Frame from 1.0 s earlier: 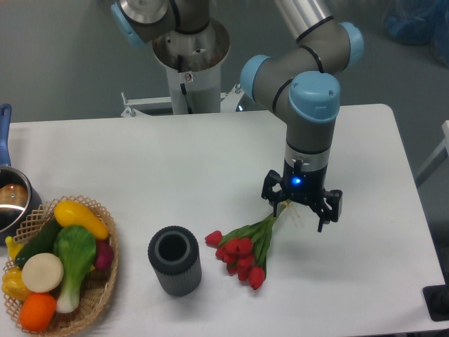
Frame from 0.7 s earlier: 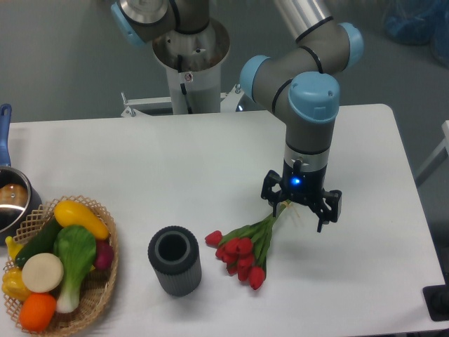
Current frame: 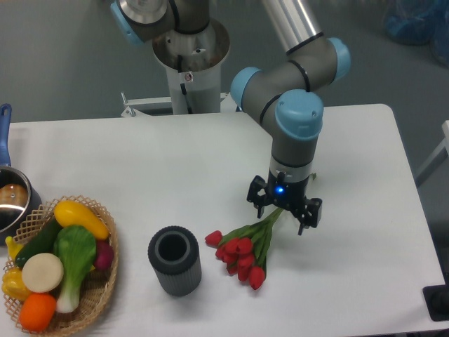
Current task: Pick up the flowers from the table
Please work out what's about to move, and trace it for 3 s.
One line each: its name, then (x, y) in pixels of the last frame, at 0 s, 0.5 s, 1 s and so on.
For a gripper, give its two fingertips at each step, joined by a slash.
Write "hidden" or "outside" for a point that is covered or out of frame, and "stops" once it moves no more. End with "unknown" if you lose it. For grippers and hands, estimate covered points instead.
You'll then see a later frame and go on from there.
red tulip bouquet: (256, 237) (256, 237) (256, 237) (256, 237) (257, 236) (264, 241) (269, 251)
gripper: (300, 230)/(263, 215) (277, 236)/(245, 216) (271, 238)/(241, 217) (266, 237)/(247, 223) (263, 236)/(253, 229) (274, 238)/(263, 231) (286, 246)/(271, 238)

